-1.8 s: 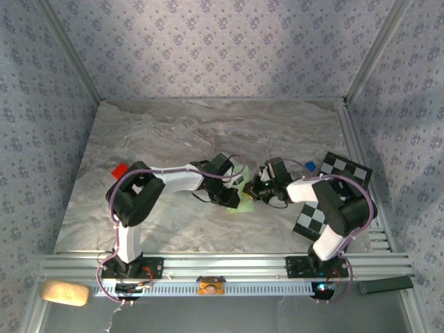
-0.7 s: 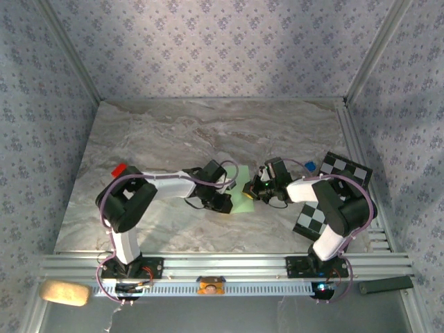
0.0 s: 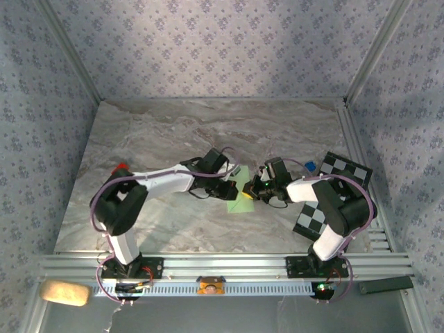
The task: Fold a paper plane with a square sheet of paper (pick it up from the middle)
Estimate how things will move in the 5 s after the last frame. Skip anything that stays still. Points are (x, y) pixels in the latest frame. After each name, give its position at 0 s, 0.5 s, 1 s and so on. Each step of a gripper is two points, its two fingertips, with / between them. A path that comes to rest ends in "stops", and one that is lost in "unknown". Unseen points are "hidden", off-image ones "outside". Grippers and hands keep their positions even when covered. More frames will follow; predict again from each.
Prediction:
robot's left gripper: (236, 198)/(236, 198) (234, 203)/(234, 203) (232, 204)/(232, 204) (232, 204)/(232, 204) (231, 203)/(231, 203) (228, 201)/(228, 201) (237, 196)/(237, 196) (233, 201)/(234, 201) (230, 203)/(231, 203) (236, 201)/(237, 201) (225, 212)/(226, 212)

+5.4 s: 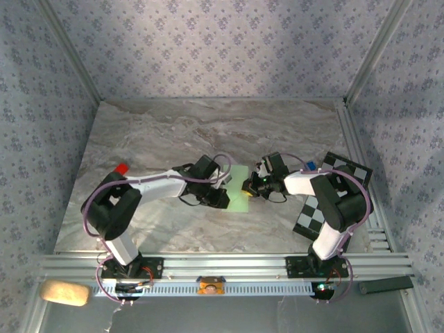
robot's left gripper: (227, 206)/(228, 206) (229, 201)/(229, 201) (230, 201)/(230, 201) (231, 200)/(231, 200) (233, 189)/(237, 189) (233, 184)/(235, 185) (232, 191)/(232, 191) stops
robot's right gripper: (242, 190)/(243, 190) (242, 189)/(242, 189) (237, 192)/(237, 192) (248, 185)/(249, 185) (253, 178)/(254, 179) (249, 193)/(252, 195) (246, 197)/(250, 200) (243, 201)/(249, 205) (236, 193)/(245, 199) (238, 185)/(245, 190) (239, 184)/(244, 188)

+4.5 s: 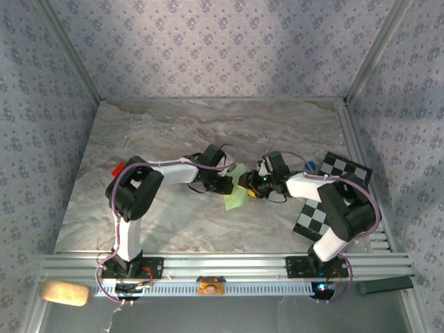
light green folded paper: (236, 186) (236, 186) (237, 187) (241, 179) (246, 171) (256, 171) (252, 176) (234, 183) (231, 182) stops
robot's left gripper: (231, 192)/(231, 192) (231, 192)/(231, 192) (230, 192)/(231, 192) (225, 191)/(228, 191) (206, 170)/(215, 171) (173, 166)/(195, 162) (157, 167)/(179, 158) (150, 171)/(172, 161) (167, 172)/(187, 165) (193, 178)/(209, 172) (200, 179)/(215, 172)
robot's right gripper: (238, 185)/(245, 190) (239, 184)/(244, 188) (241, 184)/(244, 186) (243, 184)/(243, 185) (249, 167)/(249, 167) (261, 163)/(261, 163) (253, 170)/(253, 169) (219, 180)/(224, 179) (237, 165)/(243, 168) (252, 174)/(256, 177) (245, 176)/(249, 179)

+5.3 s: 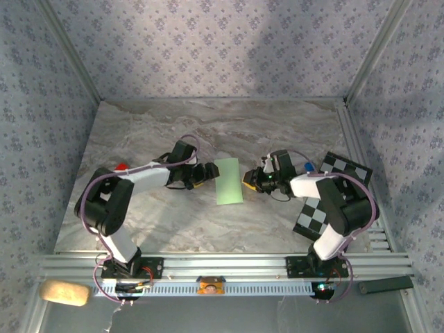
robot's left gripper: (203, 183)/(218, 176) (206, 185)/(219, 178) (208, 182)/(221, 176) (211, 182)/(223, 175) (213, 181)/(223, 174) (215, 180)/(224, 175) (218, 180)/(227, 174) (217, 176)/(225, 170) (215, 177)/(223, 170) (214, 188)/(222, 182) (216, 191)/(223, 186)
robot's right gripper: (242, 180)/(246, 183) (240, 180)/(242, 182) (235, 176)/(236, 177) (236, 181)/(237, 182) stops

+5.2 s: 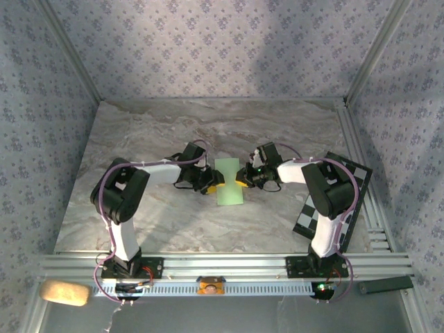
robot's left gripper: (217, 189)/(224, 185) (218, 181)/(223, 176) (219, 179)/(220, 178) (218, 180)/(219, 179) (218, 181)/(219, 180) (218, 181)/(219, 180) (218, 180)/(219, 179) (218, 180)/(219, 179) (209, 182)/(218, 175) (209, 161)/(215, 157) (220, 166)/(223, 164)
robot's right gripper: (235, 181)/(237, 182) (235, 181)/(237, 182) (235, 180)/(237, 182) (238, 177)/(245, 180) (219, 203)/(226, 194) (218, 208)/(224, 197) (221, 203)/(225, 196) (224, 196)/(225, 195) (227, 197)/(227, 197) (220, 197)/(220, 197) (218, 200)/(218, 200)

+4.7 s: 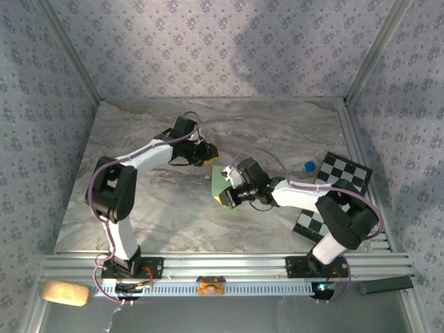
robot's left gripper: (213, 160)/(218, 157) (221, 167)/(223, 166) (220, 172)/(222, 171) (220, 173)/(222, 172) (220, 172)/(222, 172) (220, 173)/(222, 172) (220, 173)/(222, 172) (220, 173)/(222, 172) (220, 172)/(222, 172) (220, 172)/(222, 171) (214, 163)/(221, 160)
robot's right gripper: (219, 199)/(219, 199) (218, 200)/(218, 200) (220, 198)/(220, 198) (225, 196)/(225, 196) (228, 193)/(228, 193) stops

